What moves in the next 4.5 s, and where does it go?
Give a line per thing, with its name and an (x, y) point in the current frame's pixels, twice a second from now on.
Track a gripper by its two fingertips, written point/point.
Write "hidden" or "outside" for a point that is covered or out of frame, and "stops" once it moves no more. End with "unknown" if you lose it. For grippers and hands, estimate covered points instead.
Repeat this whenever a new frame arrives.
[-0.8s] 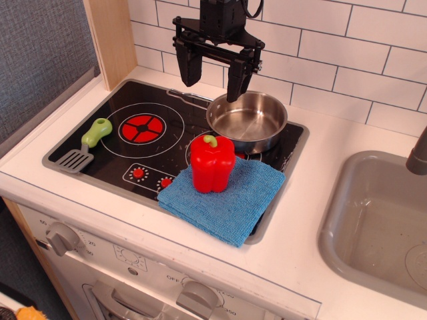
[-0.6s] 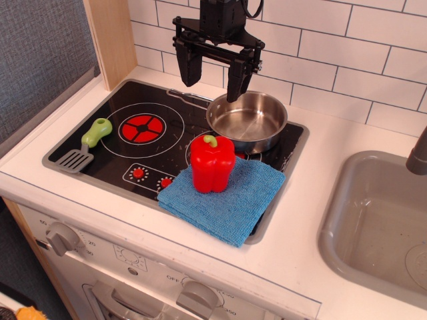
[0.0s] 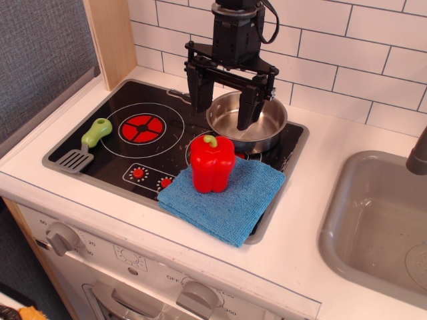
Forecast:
red bell pepper: (212, 163) (213, 164) (216, 165) (217, 154) (204, 95) (163, 68) (148, 70) (148, 77) (153, 79) (155, 79)
black robot gripper: (201, 111)/(244, 129) (203, 121)/(243, 139) (203, 141)/(226, 155) (206, 136)/(217, 142) (192, 76)/(202, 79) (152, 50)/(161, 51) (138, 54)/(148, 56) (127, 61)/(146, 64) (118, 48)/(154, 52) (129, 45)/(171, 53)

